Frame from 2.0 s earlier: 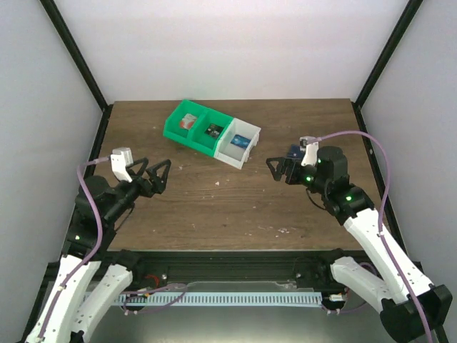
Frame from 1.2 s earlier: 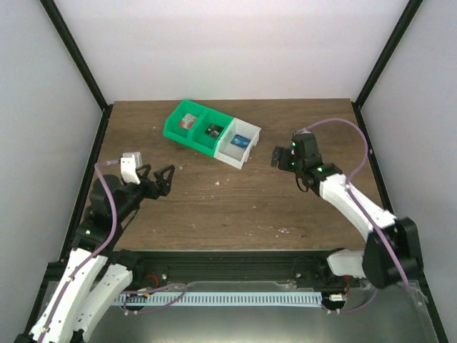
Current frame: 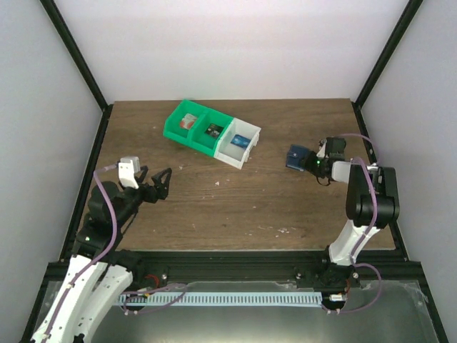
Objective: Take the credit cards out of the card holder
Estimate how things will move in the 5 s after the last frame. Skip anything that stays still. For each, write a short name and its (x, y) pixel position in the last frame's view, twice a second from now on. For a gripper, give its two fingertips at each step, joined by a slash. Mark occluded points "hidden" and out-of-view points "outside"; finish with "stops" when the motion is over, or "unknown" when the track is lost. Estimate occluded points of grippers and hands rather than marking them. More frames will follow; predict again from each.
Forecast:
blue card holder: (297, 157) (294, 162) (257, 167) (240, 185) (223, 202) (211, 217) (212, 216) (211, 217) (213, 218) (218, 219) (217, 218)
robot's left gripper: (148, 167)/(170, 170) (148, 167)/(170, 169) (168, 171)/(180, 171) (198, 198)/(208, 197) (200, 210)/(209, 208) (202, 217)/(210, 215) (204, 223)/(211, 221) (203, 222)/(209, 221) (203, 220)/(203, 220) (202, 217)/(202, 217) (203, 214)/(203, 214)
robot's right gripper: (301, 160)/(307, 164) (301, 165)/(301, 165) (264, 172)/(265, 172) (226, 211)/(226, 211) (216, 215)/(216, 215) (216, 219)/(216, 219) (216, 217)/(217, 217) (216, 220)/(216, 219) (219, 220)/(219, 220) (221, 220)/(233, 216) (208, 222)/(227, 216)

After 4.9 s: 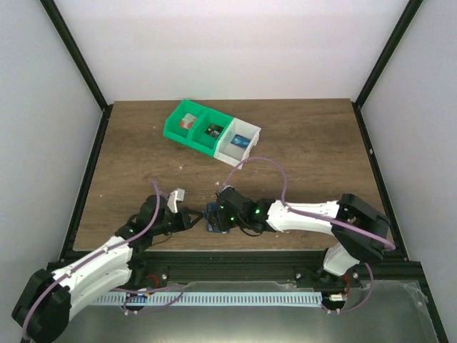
robot's left gripper: (203, 215)/(203, 215) (202, 215)/(202, 215) (200, 218)/(200, 218) (195, 220)/(195, 220) (195, 221)/(204, 217) (194, 222)/(205, 218) (194, 222)/(206, 218) (199, 223)/(208, 219) (204, 222)/(208, 220) (203, 222)/(208, 220) (198, 221)/(206, 217)
robot's right gripper: (208, 221)/(227, 215) (212, 223)/(228, 218) (220, 218)/(228, 215) (233, 215)/(233, 215) (242, 219)/(242, 219) (247, 223)/(247, 223) (249, 225)/(249, 225) (247, 225)/(247, 225) (241, 214)/(249, 213) (218, 212)/(224, 210) (228, 218)/(230, 217)

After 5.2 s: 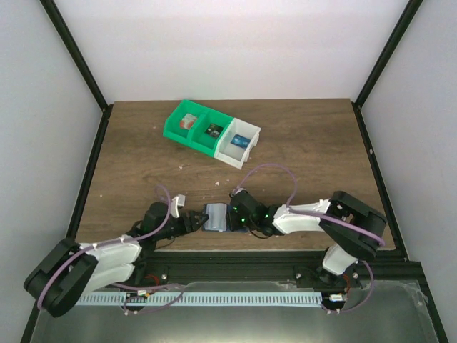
robot's left gripper: (199, 220)/(208, 216) (208, 220)/(213, 216) (214, 220)/(217, 217) (213, 211)/(215, 209) (197, 203)/(202, 200) (189, 207)/(195, 202) (189, 210)/(196, 205) (190, 211)/(197, 206) (193, 216)/(201, 213) (205, 222)/(215, 220) (205, 221)/(213, 219)
robot's right gripper: (227, 217)/(230, 217) (231, 214)/(233, 214) (229, 216)/(235, 215) (221, 216)/(236, 213) (219, 221)/(238, 216) (217, 222)/(236, 217) (219, 222)/(233, 218) (218, 223)/(228, 220) (226, 224)/(234, 222) stops

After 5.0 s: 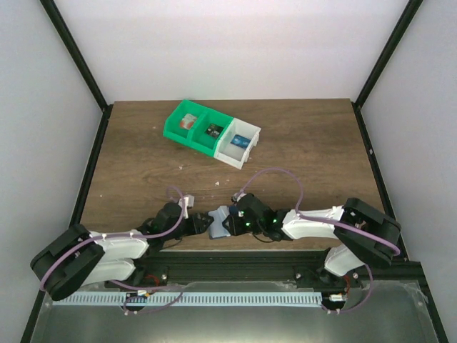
blue card holder: (229, 221) (230, 219) (226, 217) (222, 220) (220, 220) (218, 219) stops
red and white credit card: hidden hidden hidden (214, 222) (211, 221) (208, 218) stops
robot's left gripper: (205, 221)/(213, 219) (208, 218)/(208, 218) (206, 216)/(206, 216) (201, 219)/(201, 219) (200, 222)/(200, 222) (192, 215)/(198, 212) (201, 214)/(211, 211) stops
robot's right gripper: (223, 224)/(231, 222) (226, 221)/(237, 218) (226, 214)/(234, 211) (220, 216)/(229, 213) (218, 223)/(226, 220) (222, 225)/(222, 225) (221, 224)/(221, 224) (219, 226)/(221, 225) (216, 226)/(216, 225) stops

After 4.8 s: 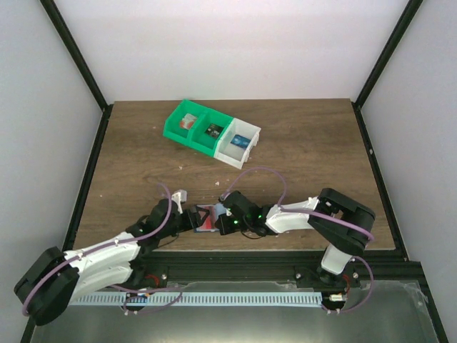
red and white credit card: (205, 218) (206, 218) (208, 219) (208, 219) (208, 219) (210, 218) (213, 215) (223, 214) stops
robot's left gripper: (198, 216)/(209, 212) (201, 215)/(212, 211) (204, 216)/(215, 212) (203, 218)/(211, 215) (204, 218)/(207, 217) (209, 213)/(209, 213) (218, 208)/(218, 208) (228, 203)/(232, 202) (228, 197)/(236, 195) (215, 209)/(222, 207) (211, 211)/(220, 208)
robot's right gripper: (216, 225)/(216, 225) (215, 225)/(216, 225) (218, 226)/(221, 225) (220, 222)/(222, 221) (222, 220)/(224, 219) (225, 219)/(228, 219) (224, 222)/(228, 221) (231, 218)/(237, 217) (232, 217)/(239, 215) (226, 208)/(231, 207) (228, 214)/(232, 212)

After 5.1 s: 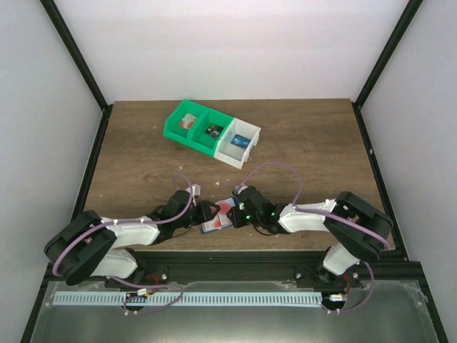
red and white credit card: (225, 212) (225, 212) (224, 211) (218, 209) (220, 211) (224, 227) (223, 227) (223, 226) (225, 215) (228, 204) (229, 197)
robot's left gripper: (211, 211)/(219, 208) (216, 212)/(221, 209) (220, 209)/(220, 209) (211, 206)/(211, 206) (216, 210)/(216, 210) (220, 225)/(220, 225) (220, 227)/(220, 227) (208, 196)/(216, 200) (167, 134)/(182, 129) (155, 115)/(170, 109) (164, 119)/(177, 114)
robot's right gripper: (227, 215)/(232, 214) (227, 216)/(231, 215) (228, 217)/(232, 216) (230, 218)/(234, 217) (222, 204)/(229, 197) (228, 219)/(233, 208) (228, 219)/(228, 219) (227, 216)/(227, 216) (233, 195)/(233, 195) (235, 192)/(235, 192) (236, 189)/(236, 189)

